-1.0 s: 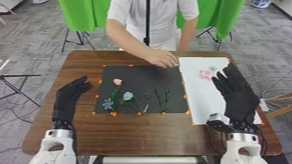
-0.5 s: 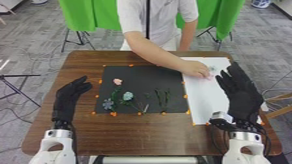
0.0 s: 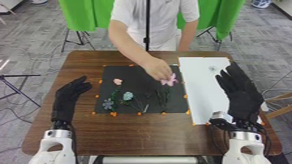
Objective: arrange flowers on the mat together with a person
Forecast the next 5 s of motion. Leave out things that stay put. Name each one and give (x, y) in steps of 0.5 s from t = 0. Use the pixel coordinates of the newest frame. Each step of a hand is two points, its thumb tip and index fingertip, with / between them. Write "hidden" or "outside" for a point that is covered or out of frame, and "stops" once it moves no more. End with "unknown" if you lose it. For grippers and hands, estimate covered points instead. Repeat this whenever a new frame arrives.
pink lily flower: (170, 80) (142, 94) stops
right robot hand: (233, 62)/(226, 67) (232, 61)/(225, 67) (229, 62)/(222, 67) (226, 61)/(221, 66) (228, 52)/(224, 61) (230, 52)/(219, 63) (230, 58)/(223, 69) (230, 67)/(224, 74) (216, 68)/(211, 72) (193, 62)/(189, 65) (176, 72)/(173, 75)
person's hand: (164, 81)/(169, 79) (137, 91)/(142, 92) (129, 65)/(129, 68) (122, 45)/(118, 49) outside outside outside outside outside outside outside

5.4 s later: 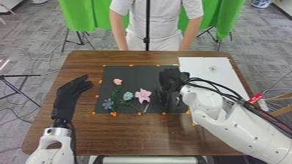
small pale mint flower: (213, 69) (213, 69) (213, 69) hidden (213, 69) (213, 69) hidden (213, 69) hidden (176, 94) (177, 95)
right robot hand: (164, 83)/(162, 87) (163, 82)/(161, 88) (163, 81)/(161, 90) (171, 67)/(171, 75) (205, 52)/(203, 60) (223, 63)/(215, 68) (219, 61)/(211, 67) (217, 62)/(209, 68) (218, 62)/(209, 69) (215, 64)/(207, 70) (214, 64)/(206, 71)
person's hand: outside outside outside outside outside outside outside (202, 65)/(208, 68) (196, 76)/(200, 76) (174, 85)/(177, 87) (181, 43)/(188, 42)

